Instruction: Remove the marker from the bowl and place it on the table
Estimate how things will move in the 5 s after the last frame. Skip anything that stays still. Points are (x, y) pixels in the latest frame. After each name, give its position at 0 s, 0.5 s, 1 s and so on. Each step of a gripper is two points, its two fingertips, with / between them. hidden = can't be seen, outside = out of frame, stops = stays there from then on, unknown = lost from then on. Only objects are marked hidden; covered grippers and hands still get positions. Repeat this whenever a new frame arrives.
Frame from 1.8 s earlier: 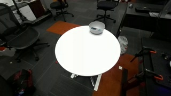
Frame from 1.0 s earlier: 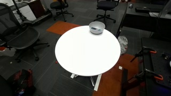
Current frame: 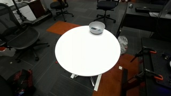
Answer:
gripper: outside outside outside/(115, 0) (114, 3)/(109, 7) (110, 8)/(105, 13) (109, 11)/(104, 15) (109, 13)/(104, 17) (107, 15)/(103, 20) (106, 18)/(102, 22) (104, 20)/(99, 24) (102, 22)/(98, 26)

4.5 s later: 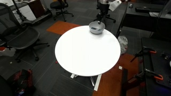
gripper: (104, 19)/(100, 24) (102, 22)/(98, 26) (100, 24)/(96, 28) (99, 26)/(95, 29) (98, 27)/(95, 30) (96, 29)/(96, 30) (96, 28)/(96, 29) (97, 26)/(96, 27) (98, 25)/(97, 25) (98, 27)/(97, 28) (97, 30)/(96, 31)

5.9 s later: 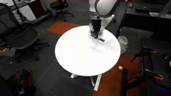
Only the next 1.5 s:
teal marker: (98, 38) (98, 43) stops
gripper: (97, 37)/(96, 38) (97, 35)/(94, 40) (98, 33)/(93, 38) (100, 29)/(95, 35)

